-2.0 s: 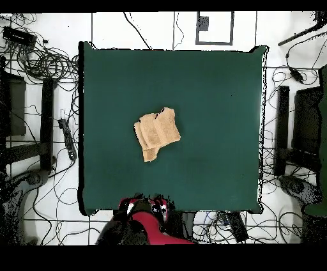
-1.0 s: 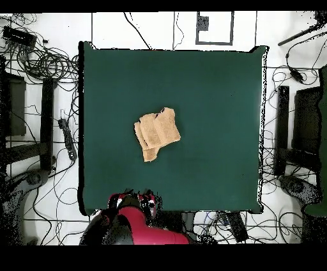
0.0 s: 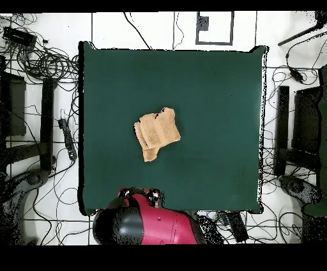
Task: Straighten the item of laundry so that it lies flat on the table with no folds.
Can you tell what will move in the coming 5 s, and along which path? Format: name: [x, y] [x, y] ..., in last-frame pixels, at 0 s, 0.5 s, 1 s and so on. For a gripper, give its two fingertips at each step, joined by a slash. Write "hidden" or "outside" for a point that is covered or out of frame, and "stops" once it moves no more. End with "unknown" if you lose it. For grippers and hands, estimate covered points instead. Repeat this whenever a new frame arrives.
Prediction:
gripper: [141, 189]/[153, 190] [142, 188]/[154, 188] [144, 184]/[155, 185] [145, 181]/[156, 182] [147, 178]/[158, 179] [148, 181]/[159, 181] [149, 177]/[159, 178] [145, 172]/[156, 172] [144, 166]/[155, 166] [145, 159]/[156, 159] [146, 154]/[156, 154]

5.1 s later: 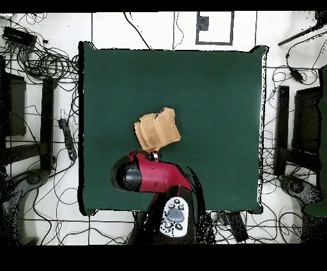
gripper: [146, 153]/[156, 153] [146, 152]/[157, 152] [151, 148]/[162, 148] [153, 145]/[163, 145] [153, 147]/[163, 147] [153, 146]/[163, 146] [154, 146]/[163, 146] [154, 146]/[162, 146] [158, 146]/[158, 146] stops

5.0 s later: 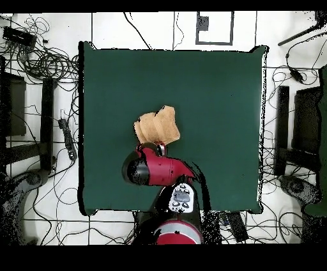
tan towel: [157, 131] [158, 128] [158, 128] [157, 129] [157, 130] [156, 130] [156, 129] [155, 126] stops
gripper: [158, 144]/[158, 144] [161, 134]/[161, 134] [161, 129]/[161, 129] [157, 129]/[157, 129] [156, 130]/[156, 130] [152, 132]/[152, 132] [149, 126]/[149, 126] [150, 126]/[150, 126] [152, 132]/[152, 132] [153, 127]/[153, 127] [154, 119]/[154, 119]

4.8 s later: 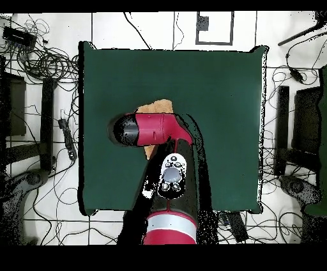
tan towel: [156, 125] [155, 123] [152, 101] [151, 94] [150, 89] stops
gripper: [153, 123]/[153, 123] [152, 102]/[152, 102] [147, 76]/[147, 76] [147, 67]/[147, 67] [147, 67]/[147, 67] [141, 68]/[151, 66] [138, 68]/[149, 66] [137, 67]/[149, 65] [133, 71]/[144, 68] [135, 89]/[146, 86] [143, 105]/[153, 103]

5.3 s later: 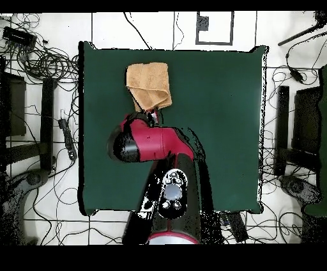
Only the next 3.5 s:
gripper: [147, 111]/[157, 109] [154, 121]/[165, 119] [155, 123]/[165, 120] [149, 124]/[159, 121] [157, 122]/[168, 120] [161, 117]/[172, 115] [150, 121]/[161, 119] [144, 123]/[154, 121]

